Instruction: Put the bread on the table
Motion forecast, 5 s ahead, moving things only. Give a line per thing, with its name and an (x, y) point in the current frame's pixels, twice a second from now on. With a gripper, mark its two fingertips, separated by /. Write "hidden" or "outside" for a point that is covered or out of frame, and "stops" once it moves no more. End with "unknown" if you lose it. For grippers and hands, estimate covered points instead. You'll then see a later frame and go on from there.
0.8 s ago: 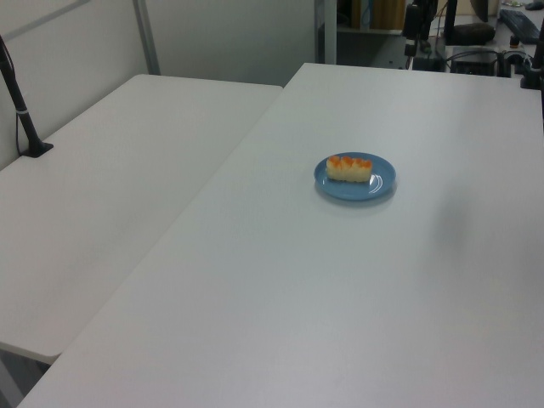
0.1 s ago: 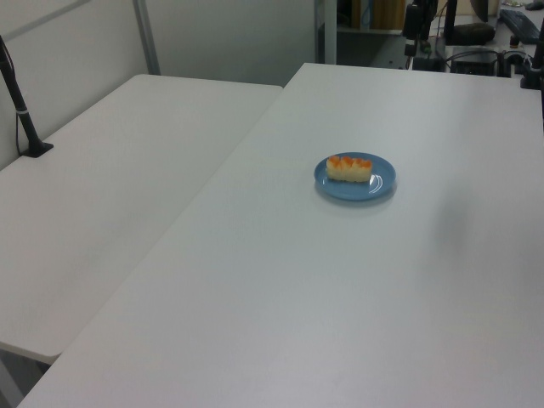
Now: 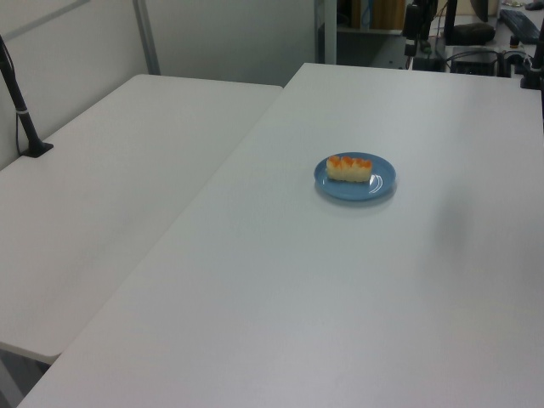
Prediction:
small bread loaf: (349, 169) (349, 169) (349, 169) (349, 169) (349, 169) (348, 169) (372, 136) (397, 117) (397, 124) stops
gripper: (423, 40)/(410, 56) (418, 46)/(405, 62) (391, 94)/(379, 112) (364, 143)/(353, 162) (357, 154)/(348, 173) (354, 167)/(351, 173) (377, 129)/(375, 134) (407, 109)/(405, 113) (401, 122)/(400, 127) (408, 89)/(399, 105) (426, 48)/(406, 61)

